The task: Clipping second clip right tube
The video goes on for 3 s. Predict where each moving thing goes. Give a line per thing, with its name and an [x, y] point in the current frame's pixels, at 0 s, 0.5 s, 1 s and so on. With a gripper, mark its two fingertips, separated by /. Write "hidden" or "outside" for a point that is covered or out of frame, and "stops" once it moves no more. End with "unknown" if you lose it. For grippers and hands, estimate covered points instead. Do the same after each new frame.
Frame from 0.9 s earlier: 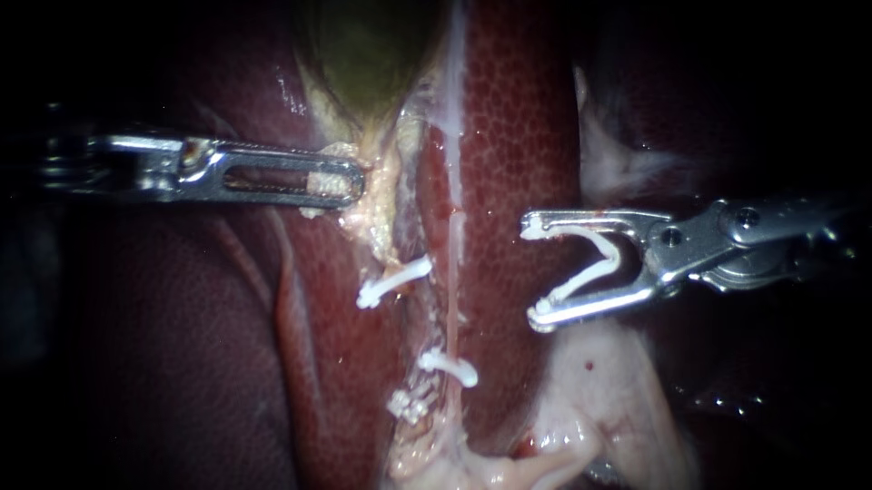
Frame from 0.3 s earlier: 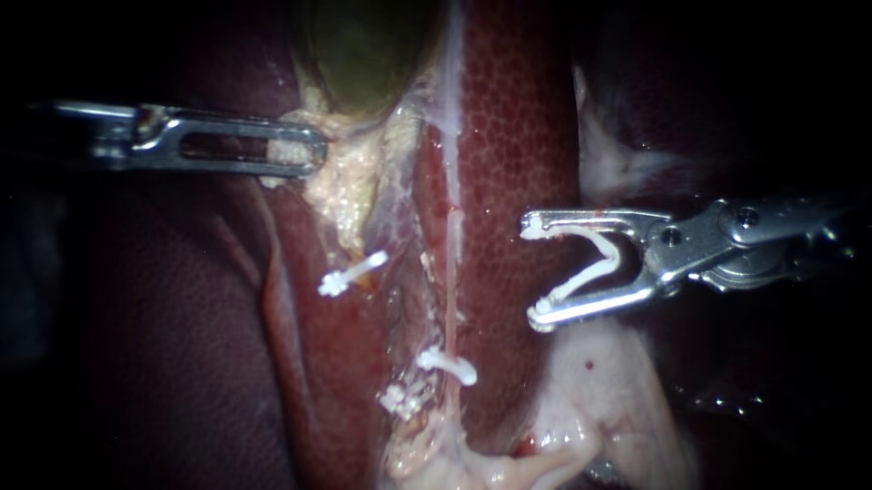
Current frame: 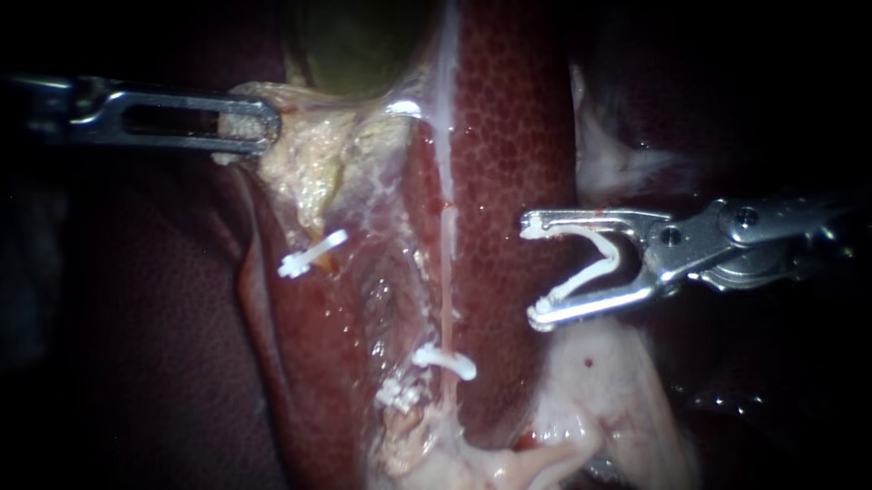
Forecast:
white surgical clip: [575, 264] [552, 279] [505, 320] [464, 341] [451, 343] [443, 340] [439, 339]
right gripper: [525, 223]/[533, 321] [504, 238]/[507, 330] [464, 284]/[467, 364] [426, 310]/[426, 384] [412, 320]/[412, 374] [405, 328]/[404, 359] [401, 333]/[399, 350]

